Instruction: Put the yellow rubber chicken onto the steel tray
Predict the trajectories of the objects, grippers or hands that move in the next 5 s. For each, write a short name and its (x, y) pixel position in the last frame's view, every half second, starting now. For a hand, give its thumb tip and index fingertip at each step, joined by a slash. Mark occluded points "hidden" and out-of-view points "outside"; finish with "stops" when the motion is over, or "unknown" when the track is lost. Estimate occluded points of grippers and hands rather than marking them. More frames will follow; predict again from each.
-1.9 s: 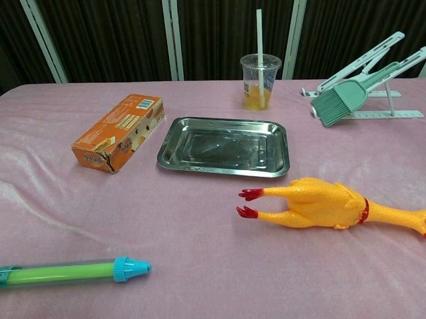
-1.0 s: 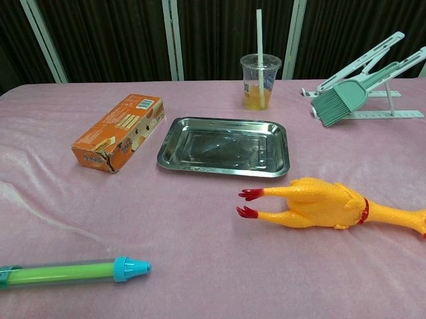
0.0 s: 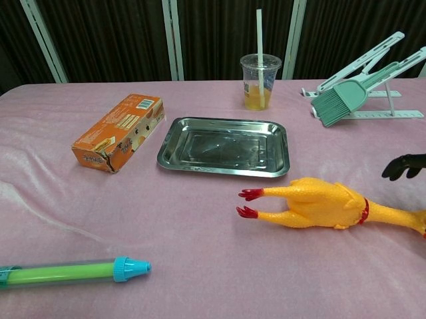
yellow rubber chicken: (340, 207) (340, 207) (342, 209) (338, 208) (318, 192) (288, 165) (268, 133) (258, 130) (260, 126) (255, 123) (259, 116)
left robot hand: outside outside outside outside outside (51, 134)/(83, 60) (155, 153)/(196, 69) (218, 158)/(245, 78) (228, 132)/(241, 92) (226, 125)/(235, 96) (219, 129)/(227, 53)
right robot hand: (425, 222)/(383, 176) (398, 232)/(364, 190) (380, 231)/(370, 205) (380, 227)/(374, 205) (360, 204)/(355, 183) (329, 177)/(325, 152) (307, 148)/(302, 122) (296, 146)/(292, 120) (296, 147)/(293, 116) (294, 143)/(291, 113) (297, 139)/(296, 110)

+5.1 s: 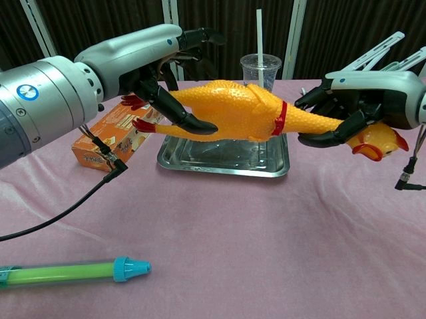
yellow rubber chicken: (260, 114) (263, 114) (272, 106) (273, 112) (282, 114) (280, 114) (252, 120) (232, 122) (232, 124) (235, 133) (237, 139)
left robot hand: (218, 130)/(225, 42) (222, 122)/(232, 85) (232, 110)/(240, 74) (233, 114)/(236, 83) (221, 128)/(228, 45) (166, 105)/(177, 15) (60, 109)/(75, 25) (36, 127)/(48, 30) (40, 135)/(51, 42) (38, 139)/(49, 47) outside
right robot hand: (298, 138)/(297, 110) (300, 136)/(299, 107) (307, 134)/(303, 102) (310, 134)/(306, 104) (319, 138)/(315, 108) (315, 136)/(312, 109) (281, 137)/(281, 114) (260, 135)/(260, 116) (259, 135)/(259, 117) (262, 144)/(254, 120) (293, 124)/(284, 104)

